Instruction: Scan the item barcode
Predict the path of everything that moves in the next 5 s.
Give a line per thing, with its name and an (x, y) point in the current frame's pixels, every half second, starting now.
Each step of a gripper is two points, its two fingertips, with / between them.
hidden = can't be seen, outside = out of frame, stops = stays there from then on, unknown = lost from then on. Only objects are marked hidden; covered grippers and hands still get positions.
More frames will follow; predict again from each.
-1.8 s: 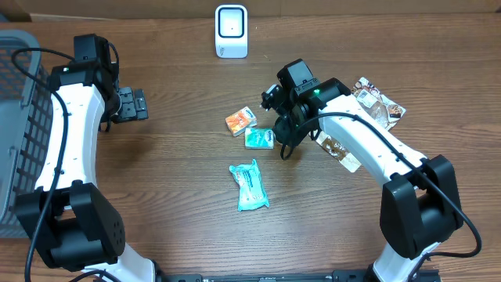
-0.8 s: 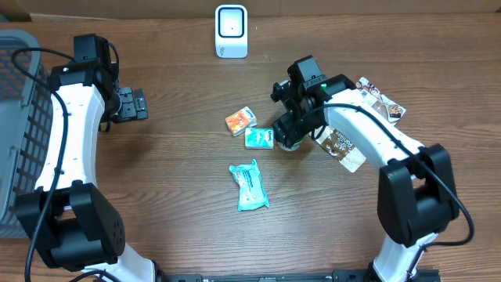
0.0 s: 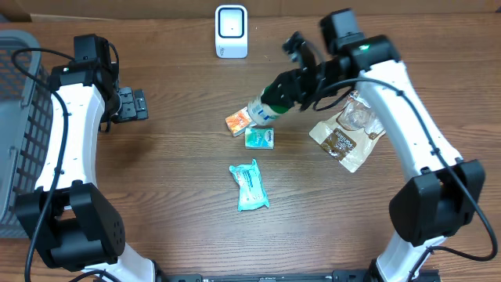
white jar with green lid: (268, 106) (269, 89) hidden hidden (240, 12) hidden hidden hidden (304, 106) (334, 118) (345, 125)
beige and brown snack pouch: (359, 125) (359, 125) (359, 125) (359, 125) (359, 125) (359, 125) (359, 125) (359, 125) (359, 125) (366, 128) (377, 131)
robot's right gripper: (266, 101)/(280, 97) (272, 82)/(279, 82) (227, 24)/(246, 9) (235, 13)/outside (235, 24)/(243, 8) (229, 26)/(236, 10) (225, 18)/(241, 1) (307, 63)/(329, 67) (300, 96)/(318, 102) (325, 108)/(345, 112) (341, 117)/(361, 122)

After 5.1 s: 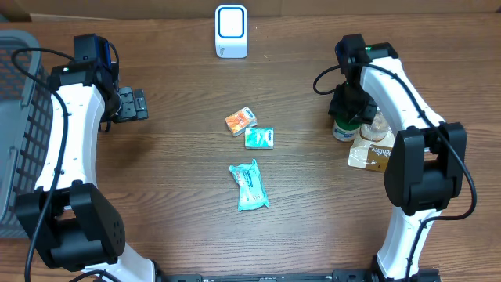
small teal tissue pack: (259, 138) (259, 138) (259, 138) (259, 138) (259, 136) (259, 132) (260, 124) (260, 123) (256, 117) (258, 97) (265, 81)
robot's right gripper: (337, 117)/(357, 122) (329, 101)/(357, 107) (274, 128)/(286, 129) (234, 138)/(234, 138) (238, 148)/(238, 148) (270, 141)/(274, 141) (265, 116)/(273, 115) (260, 135)/(270, 135) (262, 134)/(263, 134) (257, 108)/(257, 108) (270, 96)/(270, 96)

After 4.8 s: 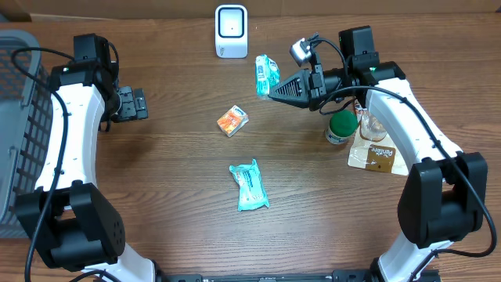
small teal tissue pack: (267, 76) (263, 88) (265, 61) hidden (235, 8) (232, 15) (233, 15) hidden hidden hidden (315, 135)
robot's right gripper: (270, 96)/(270, 96) (269, 96)/(269, 96) (269, 91)/(269, 91) (258, 5)/(258, 5) (251, 13)/(251, 13) (249, 27)/(249, 27) (247, 18)/(247, 18) (244, 26)/(244, 26) (252, 38)/(252, 37) (293, 100)/(293, 100) (301, 136)/(323, 137)

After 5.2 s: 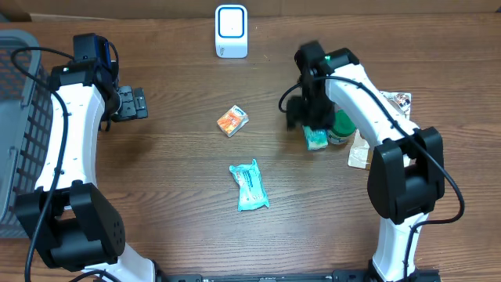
small orange tissue pack: (233, 121) (233, 121) (236, 122) (248, 128) (247, 127) (244, 117) (248, 79) (259, 59) (245, 92) (276, 11) hidden
robot's right gripper: (290, 129)/(313, 130) (218, 106)/(226, 106) (212, 131)/(225, 130) (251, 113)/(264, 113) (252, 131)/(262, 130) (252, 135)/(252, 135) (257, 91)/(257, 91) (269, 71)/(269, 71) (258, 102)/(258, 102) outside (242, 23)/(242, 23)

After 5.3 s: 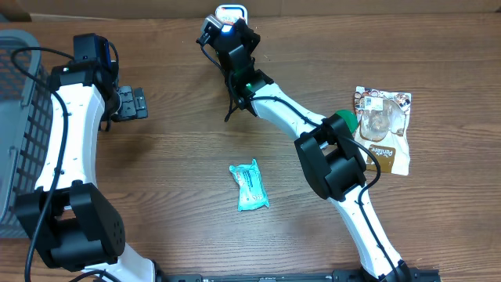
small orange tissue pack: (231, 21) (233, 17) hidden (315, 112) (324, 147) (332, 168) (338, 183) (338, 183) (338, 183) (338, 183) hidden
long teal wipes packet: (250, 186) (250, 186) (250, 186) (250, 186) (250, 186) (250, 186) (250, 186) (250, 186) (249, 188) (241, 169) (239, 164)
robot's right gripper: (241, 24)/(241, 24) (245, 23)/(245, 23) (262, 38)/(262, 38) (319, 115)/(319, 115) (320, 142)/(331, 142) (295, 150)/(311, 150) (258, 198)/(275, 193) (252, 187)/(252, 187) (248, 191)/(249, 191) (234, 169)/(239, 167) (225, 168)/(226, 168)

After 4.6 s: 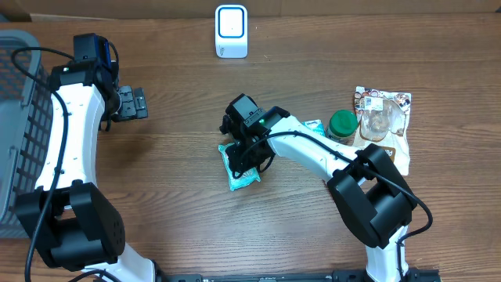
long teal wipes packet: (239, 164) (239, 164) hidden hidden (239, 165) (243, 159) (257, 136) (257, 136) (262, 133) (269, 128) (273, 125)
robot's right gripper: (233, 168)/(239, 165) (219, 183)/(224, 181) (221, 196)/(231, 192) (217, 202)/(229, 197) (202, 195)/(213, 190) (209, 194)/(220, 191) (253, 146)/(263, 145) (262, 124)/(276, 124) (266, 138)/(275, 140) (271, 143)/(271, 144) (300, 116)/(300, 115)

